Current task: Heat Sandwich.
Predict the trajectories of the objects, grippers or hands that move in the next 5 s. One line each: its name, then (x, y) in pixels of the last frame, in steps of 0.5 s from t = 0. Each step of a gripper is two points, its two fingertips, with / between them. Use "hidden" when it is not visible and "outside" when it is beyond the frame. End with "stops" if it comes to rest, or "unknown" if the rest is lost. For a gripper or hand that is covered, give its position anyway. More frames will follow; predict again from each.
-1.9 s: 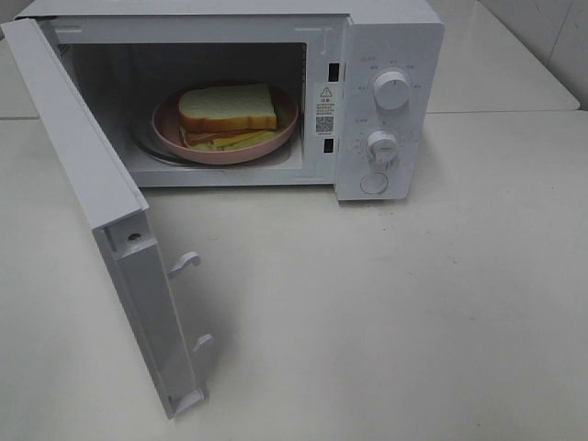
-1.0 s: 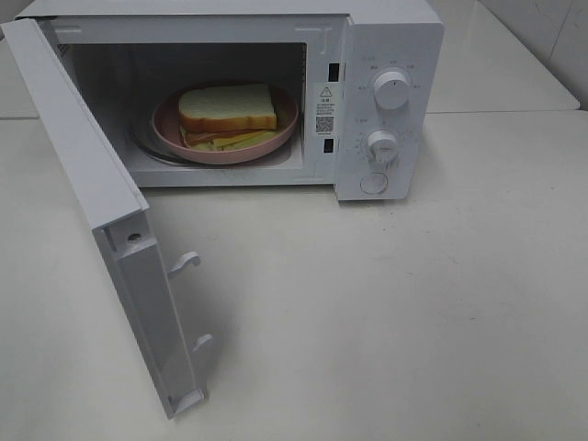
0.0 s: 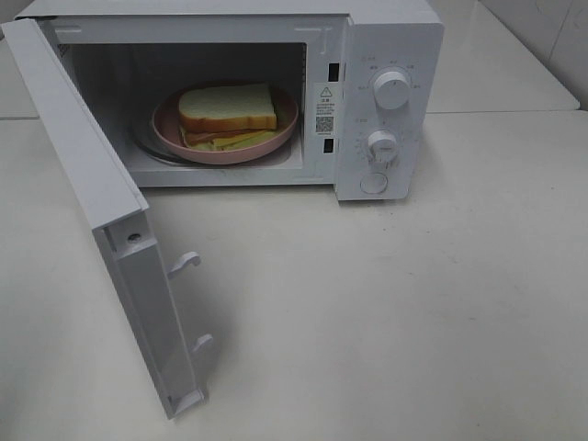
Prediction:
white microwave door: (101, 208) (101, 208) (101, 208) (101, 208) (143, 184) (178, 152) (185, 137) (190, 123) (192, 119) stops
left gripper: outside outside outside (0, 147)/(21, 159) (28, 162)/(98, 170) (87, 138)/(162, 146) (143, 110)/(220, 112) (196, 88)/(276, 86) (219, 87)/(299, 87) (224, 88)/(305, 88) (216, 111)/(302, 114)

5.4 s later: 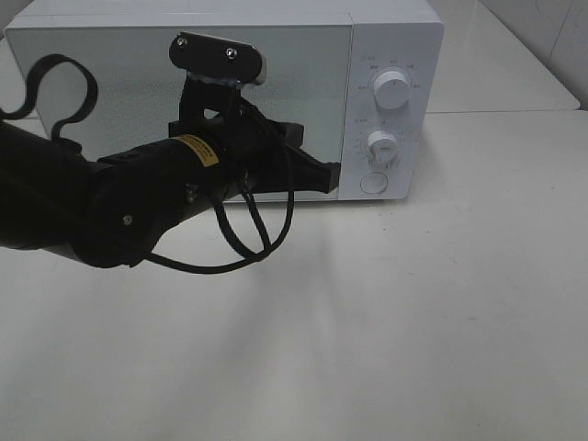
left gripper: (210, 129)/(300, 134) (237, 206)/(326, 239) (130, 220)/(220, 254) (0, 230)/(42, 246) outside outside outside outside outside outside outside

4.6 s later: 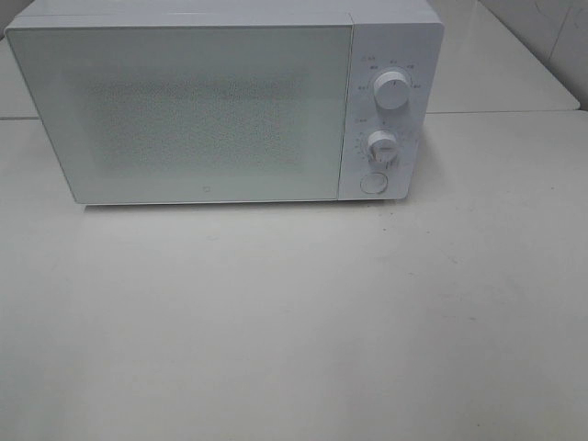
right gripper: outside outside outside outside outside outside outside (540, 117)/(586, 117) (500, 117)/(574, 120) (432, 162)/(514, 162) (387, 172)/(469, 171)

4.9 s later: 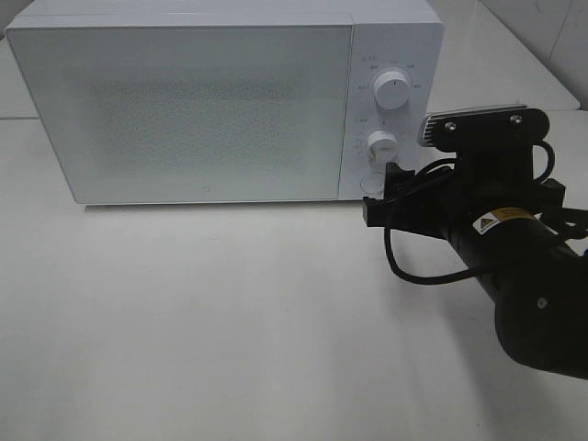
right gripper: (390, 173)/(474, 172) (373, 170)/(450, 169) (359, 161)/(432, 160) (355, 149)/(422, 148) (351, 148)/(413, 147) (361, 147)/(404, 147) (367, 144)/(397, 149) (370, 139)/(394, 153) (376, 135)/(388, 157) (381, 131)/(383, 161) (382, 130)/(379, 166)

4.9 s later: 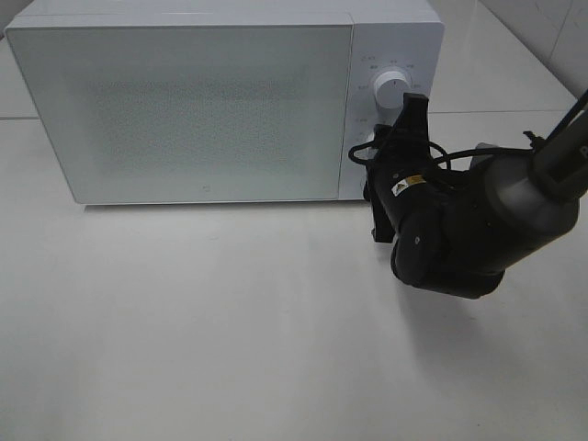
right gripper: (382, 131)/(380, 161) (380, 123)/(375, 189) (373, 125)/(375, 206) (361, 137)/(380, 212) (339, 175)/(381, 227) (334, 242)/(402, 247) (399, 278)/(481, 258) (535, 283)/(586, 271) outside outside outside

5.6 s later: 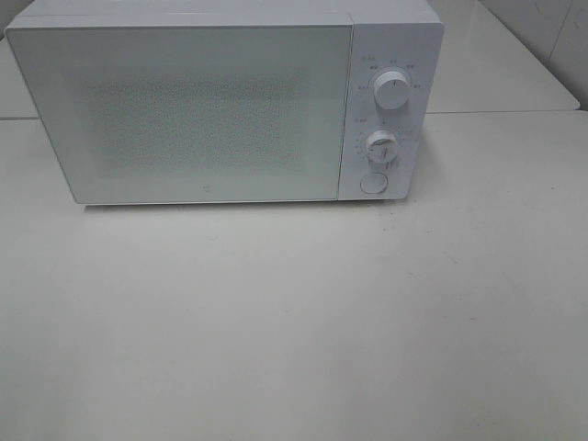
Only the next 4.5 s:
right gripper: outside outside outside outside (548, 85)/(586, 87) (549, 103)/(586, 106) (552, 134)/(586, 136) (507, 159)/(580, 162) (441, 194)/(527, 195) (386, 206)/(472, 207)

